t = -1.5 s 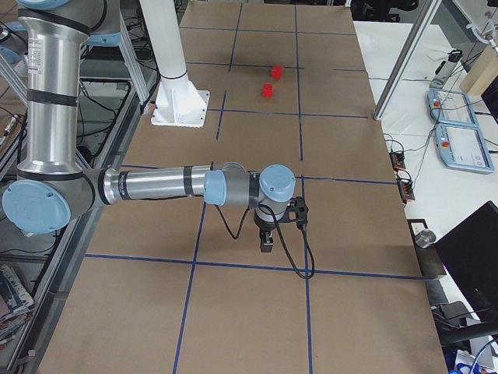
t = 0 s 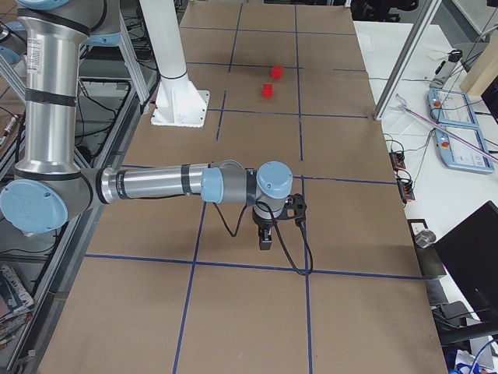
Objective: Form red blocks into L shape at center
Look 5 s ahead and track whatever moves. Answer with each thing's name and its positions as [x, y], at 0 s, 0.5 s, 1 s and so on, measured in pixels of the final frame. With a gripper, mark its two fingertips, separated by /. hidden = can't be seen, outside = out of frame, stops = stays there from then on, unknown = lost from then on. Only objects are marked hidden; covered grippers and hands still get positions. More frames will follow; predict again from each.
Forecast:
red block: hidden hidden hidden [263, 216] [263, 216] [263, 216] [264, 212] [266, 197] [268, 183] [267, 158] [264, 128]
robot's right gripper: [261, 216]/[263, 242] [261, 210]/[264, 236] [264, 198]/[269, 222] [265, 191]/[270, 212] [265, 199]/[270, 218] [264, 200]/[269, 219] [261, 205]/[266, 224] [263, 206]/[267, 222] [270, 177]/[273, 188] [264, 134]/[266, 144] [263, 106]/[263, 114]

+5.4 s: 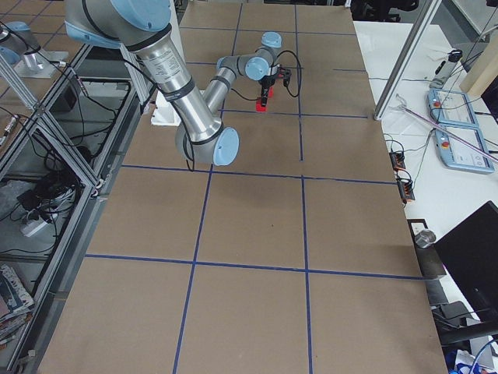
robot's left gripper: outside outside outside outside outside [276, 5]/[273, 10] [276, 32]/[275, 36] [269, 62]/[268, 68] [266, 76]/[266, 84] [267, 80]/[268, 90] [266, 84]/[266, 92]
robot's right gripper: [264, 99]/[263, 107] [265, 98]/[264, 105] [262, 102]/[261, 109] [262, 103]/[261, 110] [264, 95]/[262, 107] [270, 88]/[268, 102] [270, 99]/[267, 115] [273, 112]/[269, 128] [273, 115]/[268, 131] stops

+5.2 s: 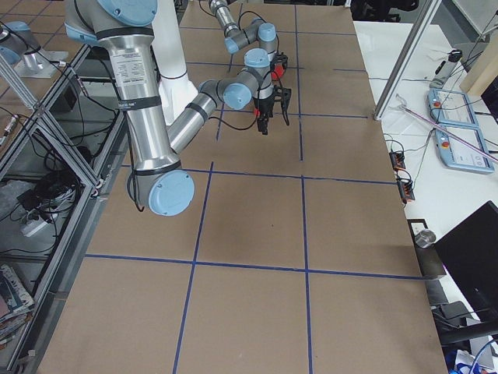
robot's left gripper: [265, 86]/[265, 93] [268, 90]/[268, 96] [274, 98]/[274, 105] [271, 103]/[272, 109] [269, 105]/[269, 111] [267, 106]/[267, 112] [266, 106]/[267, 112] [266, 105]/[266, 111] [266, 105]/[266, 111] [266, 100]/[266, 111] [275, 82]/[276, 92]

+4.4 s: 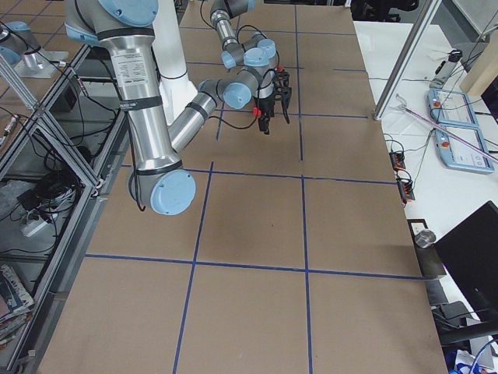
robot's left gripper: [266, 101]/[266, 112] [271, 90]/[272, 100] [284, 67]/[282, 77] [280, 58]/[277, 66] [278, 58]/[276, 67] [278, 60]/[276, 69] [278, 64]/[276, 73] [276, 67]/[273, 76] [275, 71]/[273, 76] [278, 71]/[279, 76] [268, 80]/[274, 84]

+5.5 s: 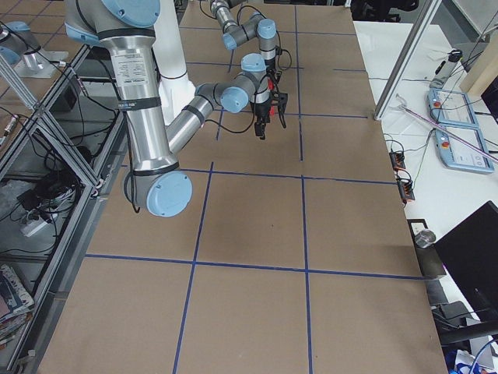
robot's left gripper: [261, 86]/[270, 88] [262, 91]/[272, 91] [261, 96]/[270, 96] [260, 99]/[270, 99] [260, 102]/[270, 101] [259, 103]/[269, 102] [259, 103]/[270, 102] [256, 102]/[273, 101] [258, 96]/[275, 96] [262, 75]/[278, 77] [265, 53]/[278, 58]
robot's right gripper: [267, 123]/[263, 138] [267, 123]/[262, 139] [267, 123]/[262, 139] [267, 122]/[263, 138] [267, 121]/[263, 137] [267, 121]/[263, 137] [267, 121]/[263, 137] [267, 122]/[263, 137] [267, 121]/[262, 136] [272, 122]/[267, 138] [285, 138]/[280, 155]

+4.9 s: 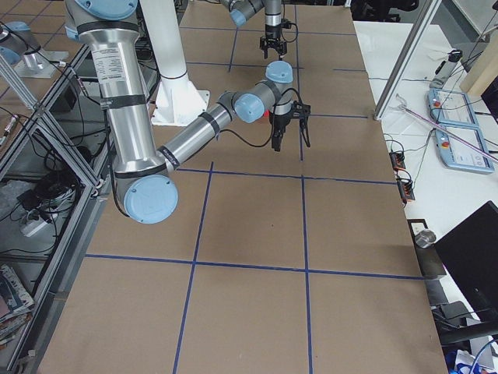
robot's left gripper: [264, 60]/[278, 64] [270, 35]/[279, 41] [281, 14]/[281, 21] outside/[284, 2] outside/[281, 2] outside outside outside stops
robot's right gripper: [281, 132]/[276, 149] [292, 154]/[290, 173] [289, 179]/[288, 202] [275, 203]/[276, 228] [262, 216]/[263, 241] [261, 220]/[262, 245] [261, 220]/[262, 245] [262, 217]/[264, 242] [265, 225]/[268, 251] [267, 224]/[270, 250] [263, 221]/[266, 247]

